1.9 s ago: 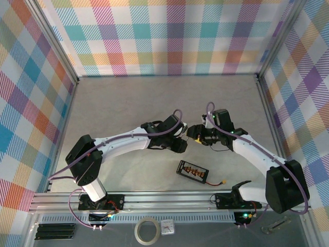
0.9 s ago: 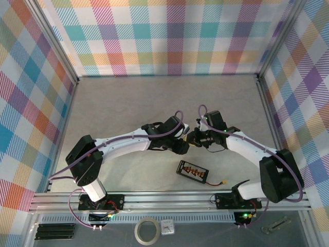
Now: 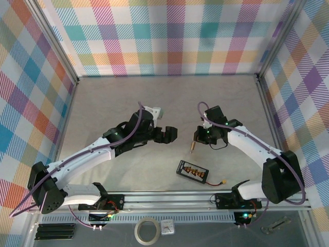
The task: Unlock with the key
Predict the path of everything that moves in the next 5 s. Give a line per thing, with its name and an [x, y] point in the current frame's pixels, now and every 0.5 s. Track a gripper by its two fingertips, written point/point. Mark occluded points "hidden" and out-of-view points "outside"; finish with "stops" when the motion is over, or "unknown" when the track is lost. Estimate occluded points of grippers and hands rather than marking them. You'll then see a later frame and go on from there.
brass padlock: [193, 145] [168, 140] [146, 143] [152, 145] [154, 146] stops
robot's left gripper: [159, 128]/[176, 131] [124, 128]/[144, 127] [109, 130]/[131, 129] [116, 131]/[137, 130] [113, 132]/[134, 129] [101, 139]/[122, 133] [98, 143]/[118, 136] [95, 145]/[115, 138] [108, 136]/[128, 131] [134, 131]/[152, 129] [139, 133]/[156, 131]
robot's right gripper: [194, 139]/[195, 139] [165, 132]/[166, 132] [146, 135]/[147, 136] [159, 141]/[159, 141] [159, 137]/[165, 140] [164, 137]/[167, 137] [160, 141]/[163, 141] [160, 138]/[168, 138] [219, 122]/[233, 128] [243, 139]/[253, 148] [245, 141]/[250, 146]

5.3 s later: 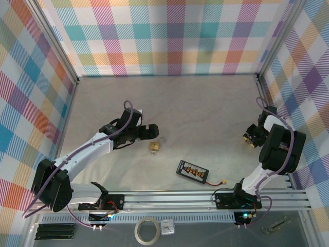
small silver key: [244, 140] [244, 140] [243, 140] [242, 140] [242, 140] [241, 141] hidden hidden [177, 127] hidden [173, 136]
robot's left gripper: [140, 133]/[156, 132] [142, 135]/[158, 134] [146, 137]/[162, 136] [146, 137]/[163, 136] [146, 137]/[162, 136] [146, 137]/[162, 136] [157, 133]/[172, 128] [170, 132]/[177, 121] [181, 137]/[181, 120] [181, 133]/[179, 122] [179, 131]/[178, 125]
robot's right gripper: [247, 139]/[251, 144] [248, 138]/[249, 139] [240, 134]/[241, 134] [237, 137]/[241, 141] [238, 140]/[242, 144] [241, 142]/[242, 143] [221, 127]/[221, 127] [188, 130]/[189, 130] [177, 128]/[177, 128] [175, 136]/[175, 136] [176, 137]/[176, 137]

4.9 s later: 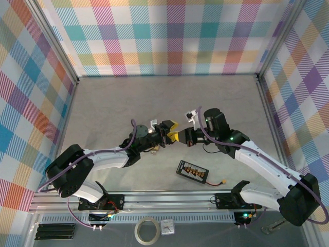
red padlock: hidden [85, 156] [85, 156] [85, 156] [85, 156] hidden hidden [85, 156] [85, 156] [87, 156] [94, 156]
small silver key: [173, 136] [174, 137] [168, 130] [163, 125] [161, 126] [160, 122] [163, 126] [169, 135] stops
robot's left gripper: [179, 131]/[178, 124] [178, 127]/[178, 127] [165, 117]/[165, 116] [164, 114]/[165, 114] [165, 115]/[165, 115] [161, 118]/[164, 115] [87, 142]/[106, 129] [77, 156]/[93, 146] [79, 157]/[92, 149] [81, 157]/[92, 149] [85, 154]/[92, 149]
robot's right gripper: [176, 136]/[176, 136] [177, 139]/[177, 138] [171, 130]/[178, 130] [164, 125]/[166, 127] [161, 126]/[161, 127] [161, 127]/[161, 127] [170, 131]/[171, 131] [173, 137]/[173, 137] [171, 139]/[172, 139] [170, 136]/[170, 136] [170, 136]/[170, 136]

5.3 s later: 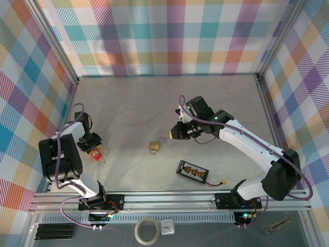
red padlock: [98, 156] [99, 157] [100, 157] [103, 157] [116, 149] [138, 140] [174, 138] hidden [174, 146] [174, 148] [174, 149]
small silver key: [168, 135] [173, 138] [176, 140] [177, 139] [184, 133] [191, 127] [189, 128] [189, 134] hidden hidden hidden
robot's left gripper: [93, 150]/[98, 147] [100, 144]/[110, 139] [96, 154]/[108, 148] [97, 158]/[109, 152] [102, 156]/[108, 153] [140, 126]/[146, 128] [173, 131]/[174, 139] [175, 133]/[176, 140] [176, 137]/[176, 144] [175, 139]/[175, 147] [175, 141]/[175, 148]
robot's right gripper: [171, 136]/[172, 136] [177, 140]/[178, 140] [179, 142]/[180, 142] [180, 141]/[181, 141] [181, 140]/[181, 140] [195, 125]/[195, 125] [193, 129]/[193, 129] [189, 138]/[190, 138] [190, 140]/[190, 140] [187, 143]/[188, 143] [186, 145]/[186, 145]

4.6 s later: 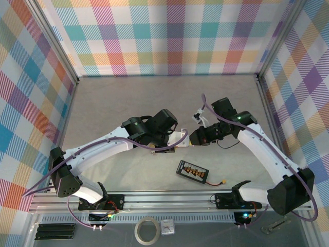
red padlock: [174, 148] [174, 149] [172, 151] [171, 153] [169, 156] [165, 154] hidden hidden [175, 138] hidden [176, 151]
robot's left gripper: [174, 140]/[174, 147] [175, 141]/[175, 149] [174, 145]/[173, 153] [172, 148]/[171, 155] [170, 149]/[169, 157] [169, 147]/[169, 155] [170, 148]/[169, 156] [171, 149]/[171, 157] [176, 136]/[177, 143] [185, 141]/[186, 149] [179, 146]/[179, 153]
robot's right gripper: [187, 144]/[188, 144] [186, 146]/[186, 146] [184, 149]/[184, 149] [182, 151]/[182, 151] [180, 153]/[180, 153] [178, 151]/[178, 151] [176, 152]/[176, 152] [176, 152]/[176, 152] [181, 138]/[182, 138] [186, 131]/[192, 141] [192, 141]/[200, 143]

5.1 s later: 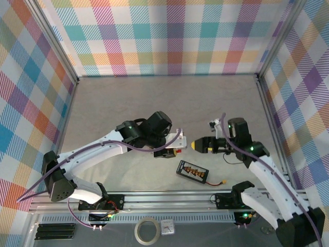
red padlock: [176, 151] [176, 154] [175, 156] hidden hidden hidden hidden [189, 140] [191, 142] stops
robot's left gripper: [175, 145]/[175, 153] [173, 149]/[173, 157] [174, 151]/[174, 158] [181, 145]/[180, 151] [192, 132]/[192, 138] [190, 128]/[191, 135] [190, 128]/[191, 135] [189, 134]/[189, 141] [191, 136]/[191, 143] [194, 135]/[195, 142] [195, 135]/[196, 142]
robot's right gripper: [192, 145]/[200, 144] [185, 157]/[188, 143] [187, 156]/[192, 139] [194, 148]/[205, 133] [198, 144]/[212, 130] [213, 130]/[231, 129] [201, 125]/[210, 129] [198, 130]/[206, 133] [202, 132]/[209, 136] [195, 141]/[201, 144] [195, 138]/[200, 140]

